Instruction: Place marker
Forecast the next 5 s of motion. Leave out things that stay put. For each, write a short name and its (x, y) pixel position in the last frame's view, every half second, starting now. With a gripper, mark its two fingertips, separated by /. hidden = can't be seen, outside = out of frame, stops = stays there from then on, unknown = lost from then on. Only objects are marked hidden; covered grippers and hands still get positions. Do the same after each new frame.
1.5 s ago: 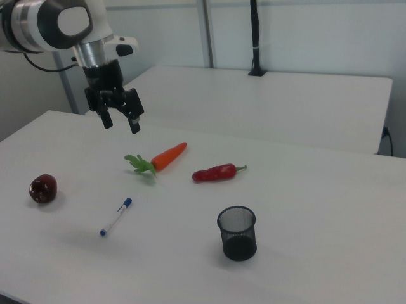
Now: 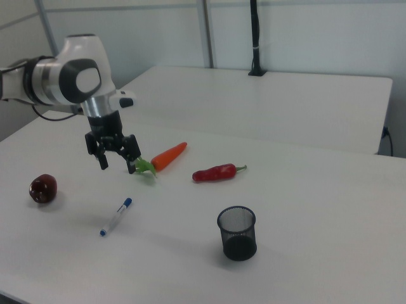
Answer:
blue and white marker: (116, 217) (116, 217) (116, 217) (115, 217) (140, 194) (167, 169) (211, 169) (250, 185) (246, 201) (243, 216) (241, 226)
black robot gripper: (105, 168)/(132, 173) (110, 181)/(130, 184) (115, 194)/(127, 196) (120, 206)/(125, 207) (147, 184)/(151, 186) (176, 159)/(180, 161) (220, 158)/(224, 161) (257, 170)/(263, 174) (252, 173)/(265, 181) (247, 176)/(268, 189) (243, 178)/(269, 193)

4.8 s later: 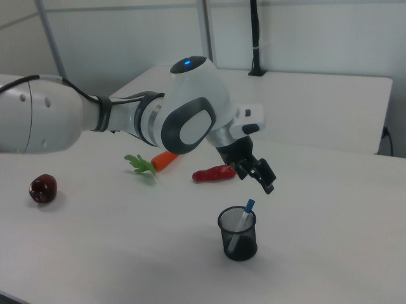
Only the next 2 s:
black robot gripper: (244, 178)/(269, 193) (243, 177)/(268, 192) (234, 173)/(260, 186) (192, 160)/(218, 170) (120, 142)/(147, 147)

